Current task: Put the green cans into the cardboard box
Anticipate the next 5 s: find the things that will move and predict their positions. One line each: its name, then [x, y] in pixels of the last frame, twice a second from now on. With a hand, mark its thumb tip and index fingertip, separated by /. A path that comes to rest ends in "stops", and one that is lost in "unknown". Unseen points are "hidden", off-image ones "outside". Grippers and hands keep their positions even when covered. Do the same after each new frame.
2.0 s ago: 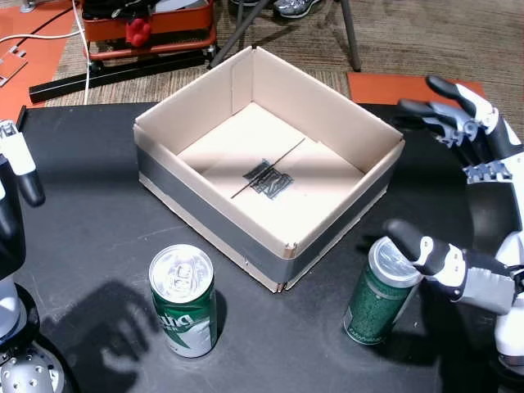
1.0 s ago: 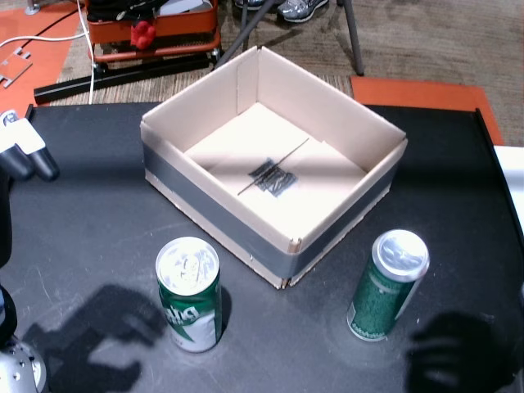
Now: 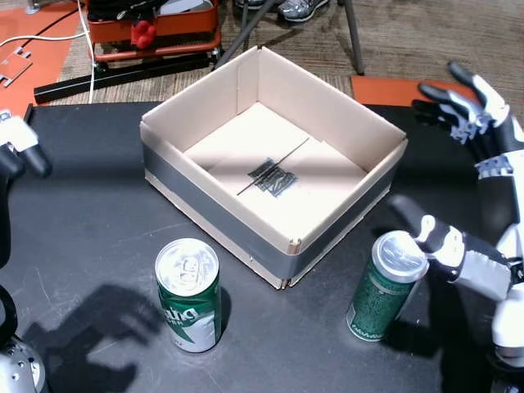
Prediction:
green soda can: [386, 287] [386, 286] [385, 286] [384, 287] [385, 286] [385, 286] [385, 287] [383, 288] [381, 290] [376, 290] [373, 285]
left robot hand: [0, 225]/[0, 170] [0, 225]/[0, 173] [0, 225]/[0, 176] [0, 201]/[0, 141] [0, 197]/[0, 141] outside outside outside outside outside outside
right robot hand: [394, 201]/[452, 67] [390, 191]/[434, 87] [386, 180]/[417, 107] [362, 204]/[389, 134] [348, 228]/[370, 159] [339, 232]/[361, 169] [337, 232]/[357, 174] [336, 241]/[355, 183] [332, 255]/[351, 197] [325, 261]/[346, 208] [317, 273]/[338, 227]

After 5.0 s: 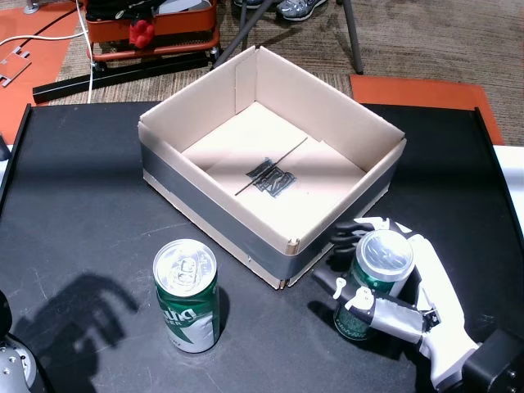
green soda can: [373, 285] [373, 284] [374, 283] [377, 281] [383, 279] [387, 277] [389, 274] [391, 272] [397, 265] [411, 241] hidden
right robot hand: [317, 273]/[338, 227] [315, 279]/[336, 238] [315, 278]/[335, 241] [320, 273]/[339, 243] [331, 263]/[349, 244] [339, 256]/[355, 243] [340, 253]/[358, 240] [341, 250]/[360, 238] [347, 243]/[366, 231] [361, 221]/[382, 204] outside

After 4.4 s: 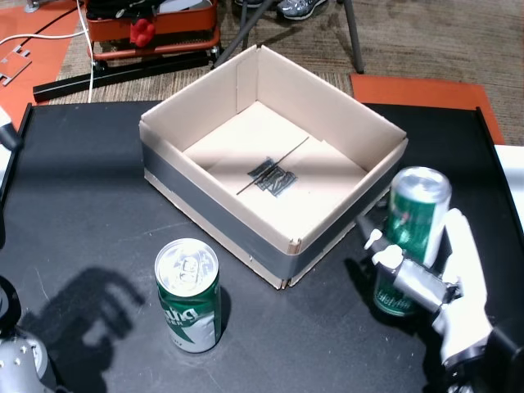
green soda can: [411, 241] hidden hidden hidden [264, 31] [305, 72] [338, 119] [337, 140] [322, 136] [301, 132] [282, 135]
left robot hand: outside outside outside [17, 170]/[0, 123] [5, 159]/[0, 128] [5, 158]/[0, 132] [13, 153]/[0, 121] [10, 159]/[4, 134] [17, 157]/[5, 120] [24, 157]/[4, 106] [28, 161]/[2, 111]
right robot hand: [361, 221]/[382, 204] outside outside outside [220, 77]/[246, 16] [268, 117]/[288, 49] [315, 161]/[316, 89] [325, 179]/[312, 109] [312, 176]/[297, 105] [293, 175]/[275, 102] [276, 180]/[256, 105]

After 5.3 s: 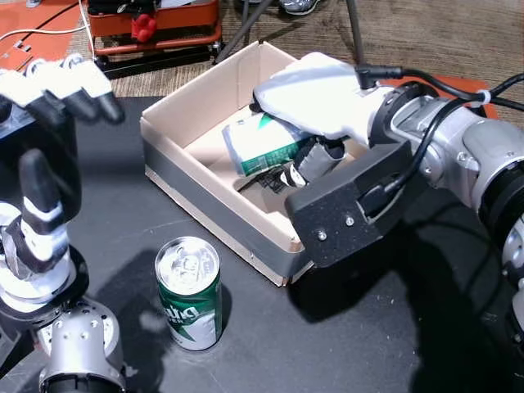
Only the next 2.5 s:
green soda can: [280, 137] [267, 154] [237, 142] [222, 128] [224, 127] [226, 127]
left robot hand: [33, 155]/[2, 111] [29, 159]/[2, 115] [29, 163]/[4, 124] [23, 166]/[2, 128] [18, 169]/[0, 129] [16, 171]/[0, 131]
right robot hand: [274, 181]/[254, 106] [281, 179]/[239, 95] [284, 179]/[230, 87] [280, 159]/[226, 71] [277, 111]/[244, 66] [276, 77]/[264, 70]

